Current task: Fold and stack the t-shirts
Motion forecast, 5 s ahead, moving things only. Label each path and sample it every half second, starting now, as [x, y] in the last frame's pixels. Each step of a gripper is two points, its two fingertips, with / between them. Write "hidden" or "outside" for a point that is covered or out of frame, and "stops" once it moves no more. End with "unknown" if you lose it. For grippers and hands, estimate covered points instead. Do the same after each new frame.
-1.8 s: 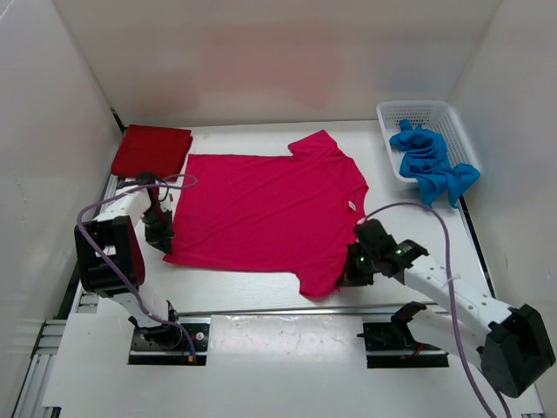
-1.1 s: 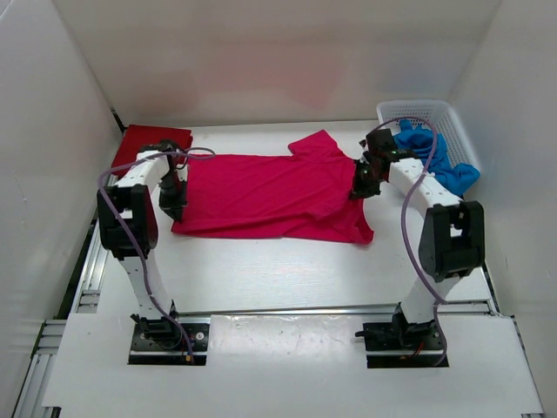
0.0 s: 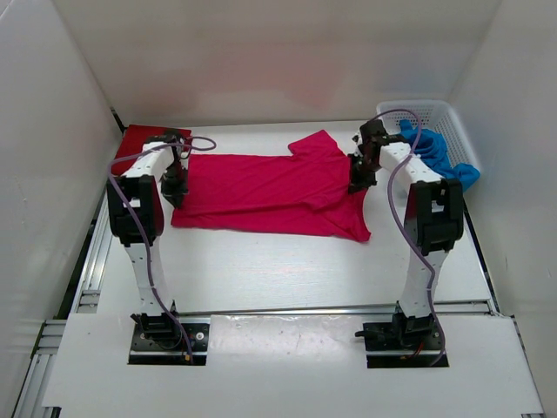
crimson t-shirt: [277, 190] [278, 189] [278, 189] [277, 189] [275, 195] [272, 228] stops
robot's left gripper: [177, 208]/[178, 208] [155, 200]/[181, 199] [162, 225]/[186, 222] [175, 223]/[182, 222] [173, 229]/[173, 229] [146, 263]/[162, 263] [162, 240]/[177, 243] [169, 245]/[181, 248] [165, 247]/[176, 249] [166, 250]/[177, 254] [171, 248]/[171, 248]
robot's right gripper: [350, 192]/[350, 192] [347, 182]/[363, 184] [352, 233]/[370, 237] [353, 235]/[364, 239] [363, 239]/[363, 239] [371, 276]/[371, 276] stops

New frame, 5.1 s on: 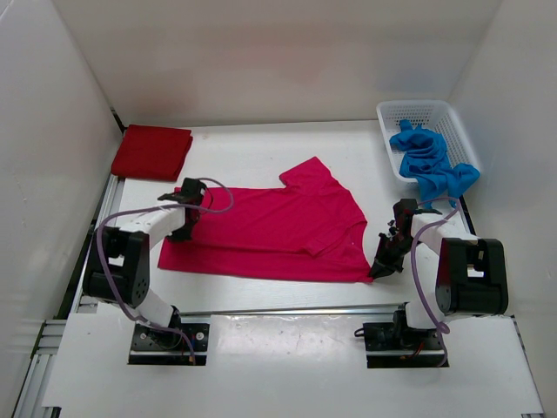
robot's left gripper: [170, 240]/[170, 240] [158, 229]/[177, 233] [161, 200]/[185, 208] [282, 208]/[297, 223] [306, 243]/[317, 258] [309, 247]/[309, 247] [305, 230]/[306, 230] [290, 231]/[304, 244] [286, 230]/[303, 244] [283, 228]/[301, 243] [270, 219]/[290, 233]
robot's right gripper: [370, 277]/[371, 277] [369, 276]/[372, 277] [371, 246]/[379, 249] [364, 264]/[373, 269] [362, 264]/[370, 270] [357, 268]/[368, 276] [360, 269]/[372, 277] [369, 241]/[374, 243] [349, 242]/[354, 244] [341, 234]/[346, 236] [339, 220]/[341, 222]

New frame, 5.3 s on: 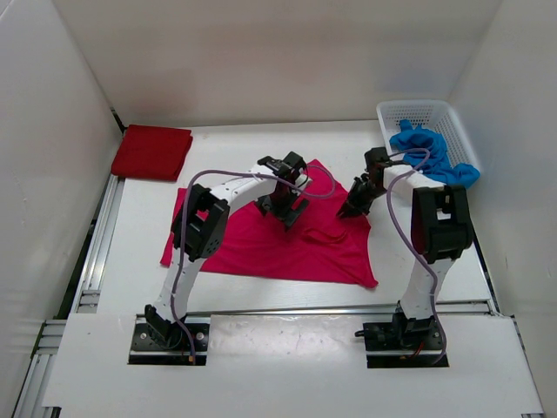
robot's left gripper: [267, 216]/[287, 230] [296, 224]/[313, 242] [296, 229]/[307, 240] [301, 231]/[304, 235] [290, 222]/[307, 237] [291, 219]/[310, 235] [285, 216]/[305, 228] [284, 213]/[304, 225] [283, 214]/[303, 225] [278, 214]/[298, 226] [203, 189]/[230, 196]
robot's right gripper: [338, 215]/[340, 216] [341, 217]/[352, 223] [337, 225]/[347, 232] [338, 233]/[348, 240] [350, 237]/[353, 238] [351, 243]/[352, 244] [333, 240]/[333, 240] [323, 241]/[323, 241] [326, 226]/[326, 226] [334, 210]/[334, 210] [357, 247]/[381, 256]

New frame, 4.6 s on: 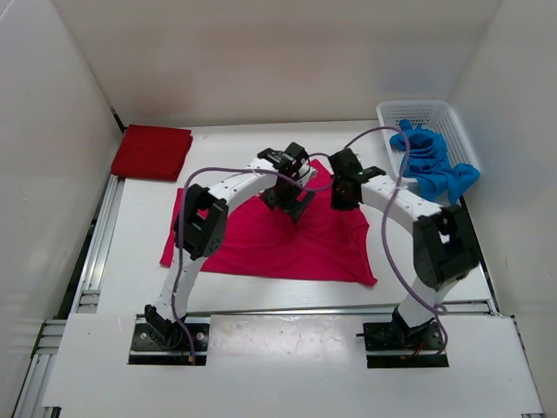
crimson t-shirt: [275, 229] [275, 229] [275, 229] [272, 240] [269, 251] [266, 260] stops
robot's left gripper: [274, 211]/[295, 223] [169, 208]/[198, 211] [149, 255]/[177, 252] [166, 266]/[166, 266] [154, 301]/[156, 301] [120, 279]/[148, 278] [139, 237]/[163, 232] [145, 237]/[169, 230] [147, 235]/[171, 228] [158, 226]/[165, 224] [163, 230]/[163, 230]
robot's right gripper: [337, 208]/[340, 208] [359, 264]/[383, 275] [352, 277]/[372, 290] [368, 281]/[368, 281] [377, 292]/[377, 292] [373, 249]/[393, 265] [313, 166]/[331, 173] [286, 176]/[302, 182] [299, 186]/[299, 186] [305, 196]/[305, 196] [311, 191]/[311, 191]

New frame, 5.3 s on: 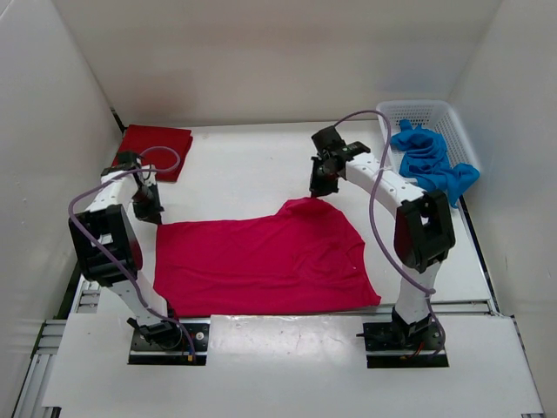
crimson t-shirt: [266, 263] [265, 272] [265, 275] [261, 268] [264, 271] stops
robot's left gripper: [161, 222]/[161, 222] [156, 242]/[156, 242] [157, 252]/[157, 252] [152, 214]/[152, 214] [156, 246]/[156, 246] [153, 253]/[153, 253] [152, 253]/[152, 253] [143, 267]/[157, 266] [185, 175]/[208, 179] [297, 252]/[308, 262] [307, 249]/[315, 257]
robot's right gripper: [313, 196]/[313, 196] [344, 226]/[344, 226] [350, 249]/[350, 249] [342, 212]/[342, 212] [347, 245]/[347, 245] [346, 257]/[346, 257] [344, 270]/[344, 270] [343, 273]/[343, 273] [342, 272]/[342, 272] [339, 269]/[339, 269] [339, 269]/[339, 269]

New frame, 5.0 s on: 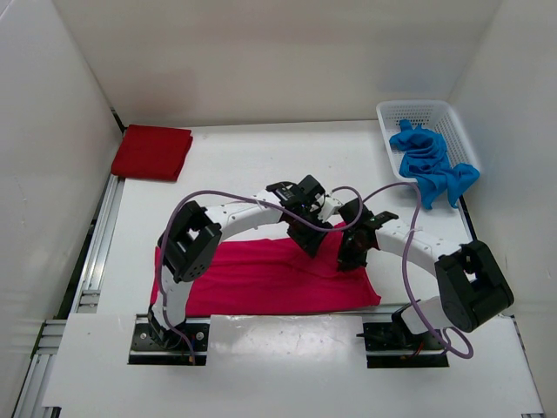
robot's left gripper: [306, 248]/[315, 257] [310, 253]/[311, 254] [306, 254]/[306, 254] [297, 267]/[297, 267] [292, 275]/[294, 277] [286, 287]/[294, 297] [267, 254]/[277, 265] [219, 235]/[233, 239] [183, 231]/[199, 230] [160, 232]/[177, 227] [152, 245]/[170, 239]
robot's right gripper: [339, 269]/[339, 269] [339, 268]/[339, 268] [339, 258]/[339, 258] [339, 268]/[339, 268] [339, 277]/[341, 277] [340, 275]/[341, 275] [317, 254]/[317, 254] [316, 275]/[316, 275] [322, 287]/[322, 287] [330, 290]/[334, 289] [342, 240]/[361, 243]

